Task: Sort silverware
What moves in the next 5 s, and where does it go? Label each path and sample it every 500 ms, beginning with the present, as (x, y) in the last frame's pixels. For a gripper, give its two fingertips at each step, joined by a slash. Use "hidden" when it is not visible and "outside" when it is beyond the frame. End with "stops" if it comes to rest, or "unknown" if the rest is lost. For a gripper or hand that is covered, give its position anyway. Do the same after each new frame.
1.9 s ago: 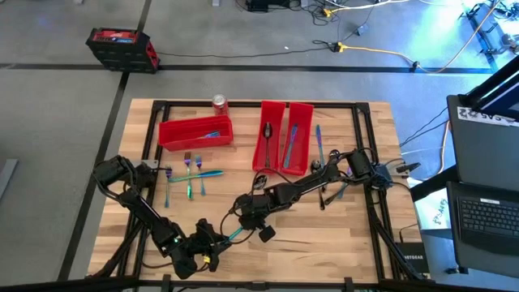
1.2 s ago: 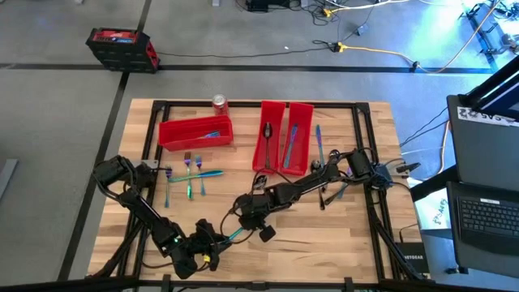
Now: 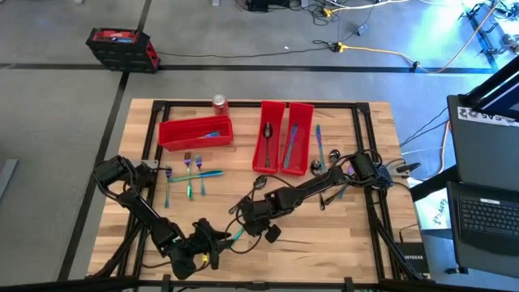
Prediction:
robot's left gripper: (232, 236)/(234, 241) (229, 233)/(231, 238) (222, 242)/(224, 248) (220, 241)/(221, 247) (220, 241)/(221, 247) (220, 241)/(222, 247) (220, 241)/(222, 247) (219, 239)/(221, 245) (218, 240)/(220, 246) (220, 242)/(223, 247) (224, 240)/(227, 245)

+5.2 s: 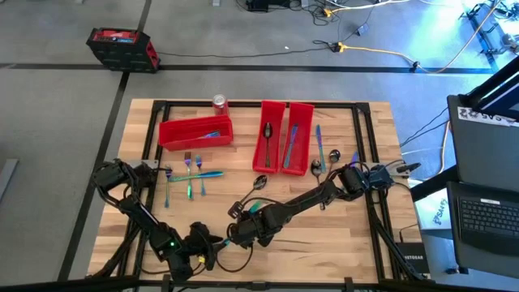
robot's left gripper: (225, 239)/(227, 244) (224, 235)/(231, 245) (227, 231)/(235, 241) (232, 231)/(240, 242) (234, 233)/(241, 244) (236, 233)/(243, 244) (236, 233)/(243, 244) (238, 236)/(241, 240) (239, 237)/(239, 237) stops

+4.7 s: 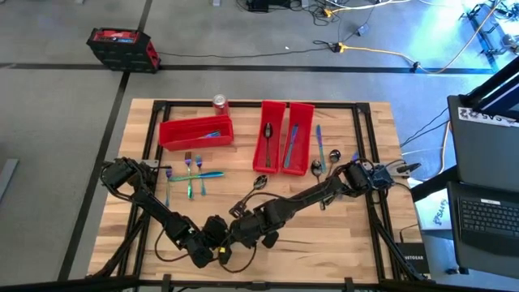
iridescent table knife: (248, 225) (248, 225) (248, 225) (262, 206) (276, 188) (288, 168) (292, 141) (299, 124) (307, 118) (305, 120) (301, 124)
robot's left gripper: (238, 237)/(238, 237) (239, 236)/(239, 236) (241, 234)/(241, 234) (254, 228)/(254, 228) (275, 205)/(275, 205) (284, 174)/(284, 174) (289, 153)/(289, 153) (289, 131)/(289, 131) (302, 131)/(302, 131) (304, 134)/(304, 134) (298, 137)/(298, 137)
robot's right gripper: (248, 229)/(244, 225) (249, 216)/(242, 206) (256, 187)/(252, 175) (276, 165)/(277, 154) (317, 145)/(322, 139) (331, 141)/(337, 136) (334, 138)/(340, 132) (332, 138)/(339, 132) (328, 150)/(333, 143) stops

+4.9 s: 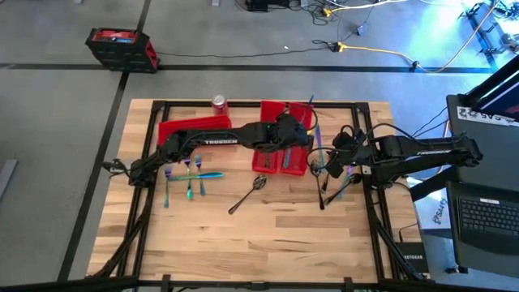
iridescent table knife: (302, 122) (299, 129) (298, 137) (298, 142) (298, 145) stops
robot's left gripper: (297, 133)/(297, 133) (292, 140)/(292, 140) (293, 146)/(293, 146) (294, 150)/(294, 150) (295, 152)/(300, 153) (307, 143)/(312, 146) (299, 148)/(302, 154) (301, 156)/(304, 163) (306, 158)/(307, 166) (310, 151)/(311, 159) (306, 145)/(308, 152)
robot's right gripper: (328, 152)/(333, 146) (328, 152)/(333, 146) (327, 152)/(333, 146) (327, 152)/(333, 146) (327, 152)/(333, 146) (327, 152)/(332, 146) (327, 152)/(332, 146) (326, 152)/(332, 146) (325, 152)/(330, 146) (324, 153)/(329, 146) (316, 155)/(320, 148)

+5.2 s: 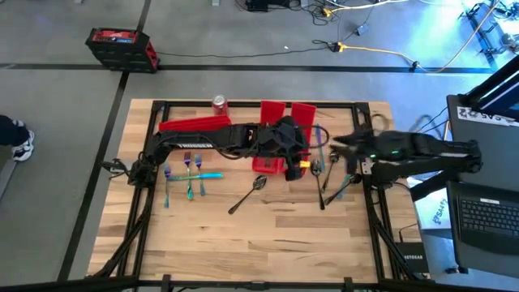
dark metal spoon: (248, 194) (248, 194) (248, 194) (248, 194) (248, 194) (248, 194) (248, 194) (250, 194) (252, 195) (252, 200) (252, 211)
robot's left gripper: (308, 143)/(309, 150) (319, 149)/(320, 156) (296, 167)/(297, 171) (261, 184)/(261, 185) (237, 192)/(237, 192) (231, 196)/(231, 196) (231, 195)/(231, 195) (231, 193)/(231, 193) (231, 192)/(231, 192) (226, 192)/(226, 192) (218, 201)/(218, 201)
robot's right gripper: (330, 147)/(333, 140) (333, 147)/(335, 139) (321, 159)/(322, 151) (286, 177)/(286, 168) (255, 193)/(255, 189) (252, 189)/(252, 189) (259, 182)/(259, 182) (259, 183)/(259, 183) (259, 186)/(259, 186) (262, 200)/(262, 200) (265, 209)/(265, 209)

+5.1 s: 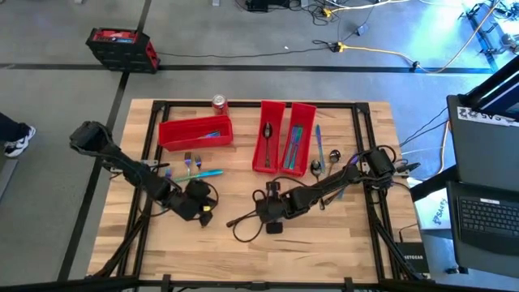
robot's left gripper: (218, 203)/(218, 204) (215, 211)/(215, 211) (212, 213)/(217, 215) (212, 213)/(222, 216) (221, 218)/(231, 218) (223, 215)/(232, 215) (225, 211)/(234, 211) (228, 213)/(237, 214) (228, 213)/(236, 213) (229, 213)/(237, 212) (231, 209)/(238, 208)

